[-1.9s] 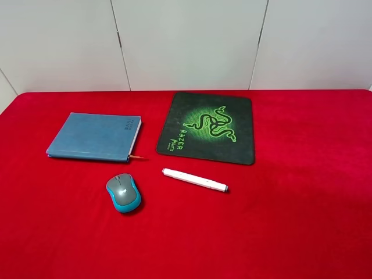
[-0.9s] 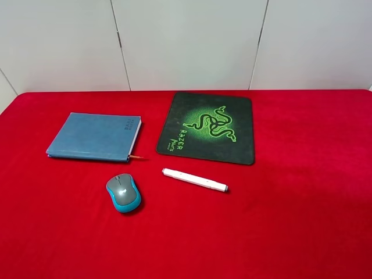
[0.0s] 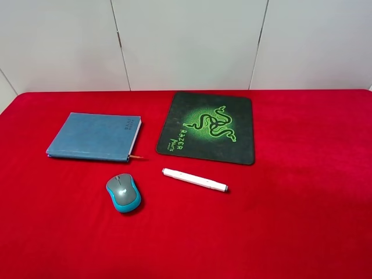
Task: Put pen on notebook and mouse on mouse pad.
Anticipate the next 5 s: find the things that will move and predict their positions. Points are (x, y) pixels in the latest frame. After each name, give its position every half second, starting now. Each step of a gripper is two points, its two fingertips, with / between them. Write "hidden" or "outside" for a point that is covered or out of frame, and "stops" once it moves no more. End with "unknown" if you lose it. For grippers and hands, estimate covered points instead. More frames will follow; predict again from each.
gray and teal computer mouse: (123, 193) (123, 193) (123, 193) (123, 193) (123, 193) (123, 193) (124, 191) (123, 186) (114, 162) (125, 134) (148, 117)
black robot gripper: outside (0, 154)/(52, 145) (57, 180)/(115, 173) (76, 191)/(130, 182) (95, 202)/(145, 191) (105, 205)/(147, 194) (113, 203)/(139, 195) (111, 198)/(138, 191) (101, 174)/(132, 167) (112, 144)/(143, 139) (136, 124)/(164, 123)

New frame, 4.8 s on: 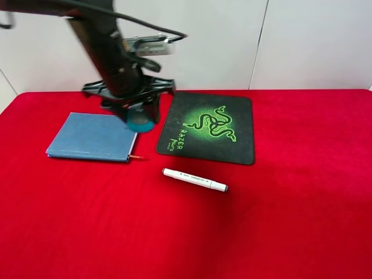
gray and teal computer mouse: (139, 116) (161, 118) (178, 122) (182, 127) (182, 127) (182, 127) (182, 127) (182, 127) (182, 127) (182, 127) hidden
black robot gripper: (127, 123)/(156, 121) (150, 125)/(175, 125) (167, 127)/(190, 129) (171, 129)/(198, 134) (171, 116)/(210, 125) (175, 87)/(218, 93) (167, 78)/(214, 90) (148, 92)/(195, 112) (134, 114)/(172, 145) (156, 133)/(170, 170) (183, 153)/(185, 192)

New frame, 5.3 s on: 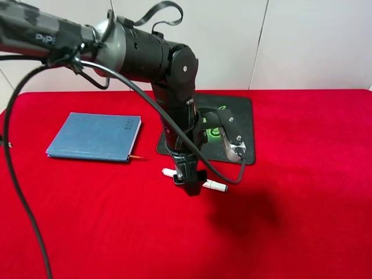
white marker pen: (195, 180) (195, 180) (195, 180) (195, 180) (194, 183) (193, 183) (190, 177) (172, 166) (147, 138) (107, 117) (83, 109)
black robot gripper: (189, 157)/(194, 195) (190, 163)/(194, 200) (192, 166)/(195, 203) (191, 169)/(195, 203) (193, 178)/(195, 192) (193, 181)/(195, 188) (191, 176)/(194, 183) (174, 164)/(177, 172) (153, 136)/(157, 143) (109, 115)/(114, 120) (81, 107)/(87, 112)

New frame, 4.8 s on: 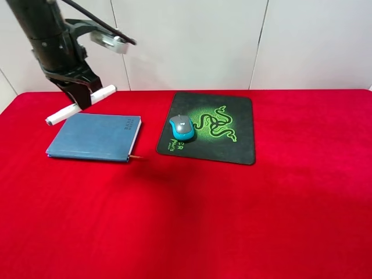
white marker pen: (81, 105) (84, 115) (87, 126) (90, 133) (93, 136) stops
black robot gripper: (80, 103)/(85, 108) (83, 114)/(88, 118) (85, 124)/(91, 128) (88, 132)/(94, 135) (84, 130)/(102, 136) (78, 123)/(109, 132) (59, 107)/(99, 116) (21, 81)/(73, 88) outside outside outside

